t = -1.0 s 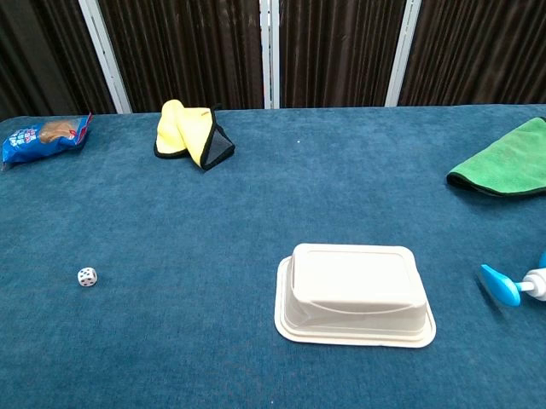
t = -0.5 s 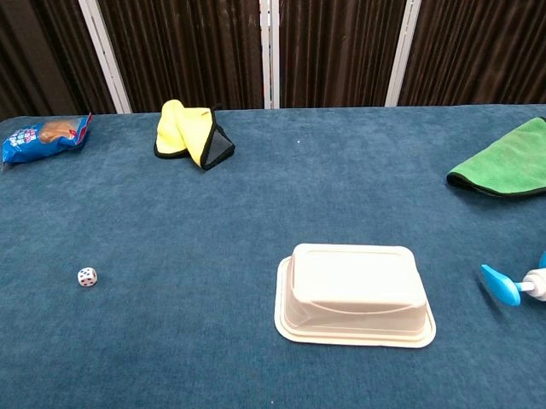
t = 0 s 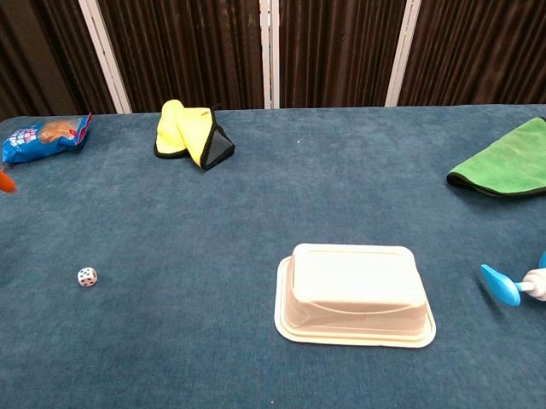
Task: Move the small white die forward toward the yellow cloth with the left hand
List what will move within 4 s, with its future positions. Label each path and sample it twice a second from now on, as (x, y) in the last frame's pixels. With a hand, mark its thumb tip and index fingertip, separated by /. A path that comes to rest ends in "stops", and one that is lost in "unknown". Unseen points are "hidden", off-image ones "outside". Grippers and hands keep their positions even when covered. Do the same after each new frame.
small white die: (87, 277) (87, 277) (87, 277) (86, 277) (88, 268) (111, 214) (157, 178) (176, 192) (154, 179)
left robot hand: (0, 239)/(15, 190) (61, 274)/(70, 240) (77, 284)/(85, 255) (90, 287)/(96, 264) (91, 272)/(98, 259) (114, 219)/(122, 206) (133, 176)/(145, 140) (125, 188)/(143, 118) outside

